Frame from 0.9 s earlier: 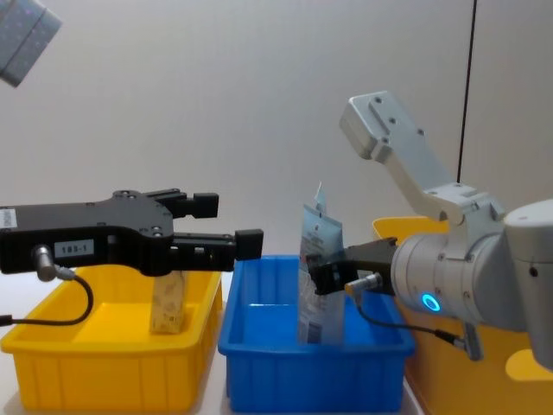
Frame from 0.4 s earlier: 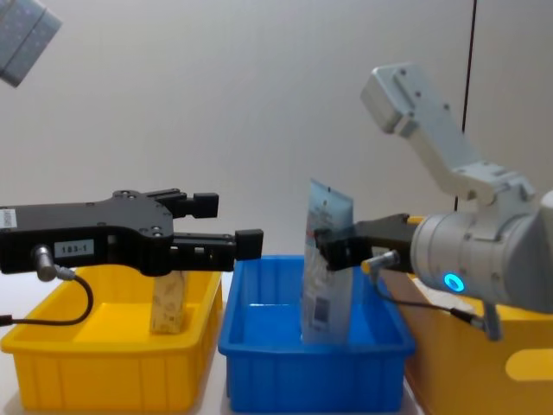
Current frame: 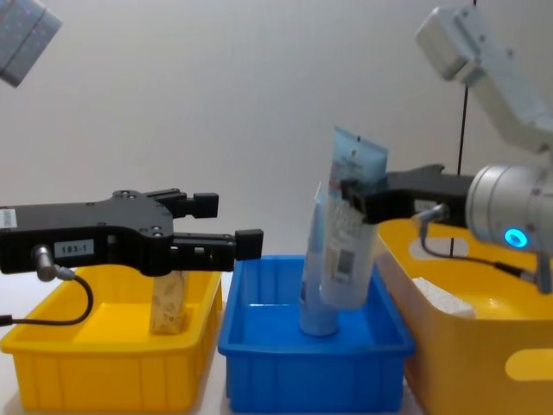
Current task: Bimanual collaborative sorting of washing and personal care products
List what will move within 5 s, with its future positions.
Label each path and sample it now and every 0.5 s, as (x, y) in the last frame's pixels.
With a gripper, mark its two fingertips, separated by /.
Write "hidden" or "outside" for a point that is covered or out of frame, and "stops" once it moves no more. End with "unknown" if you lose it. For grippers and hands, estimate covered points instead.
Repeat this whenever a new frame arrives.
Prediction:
blue and white cleanser tube: (353, 217) (391, 150) (467, 97) (496, 114) (499, 203) (527, 303) (517, 322) (512, 328) stops
right gripper: (343, 191)/(354, 188) (383, 118)/(395, 117) (462, 69)/(475, 68) (493, 83)/(507, 83) (499, 96)/(521, 92) (485, 104)/(528, 96) (475, 108)/(537, 97) (470, 108)/(533, 95) (458, 109)/(516, 95) (444, 134)/(495, 117) (435, 154)/(482, 135)

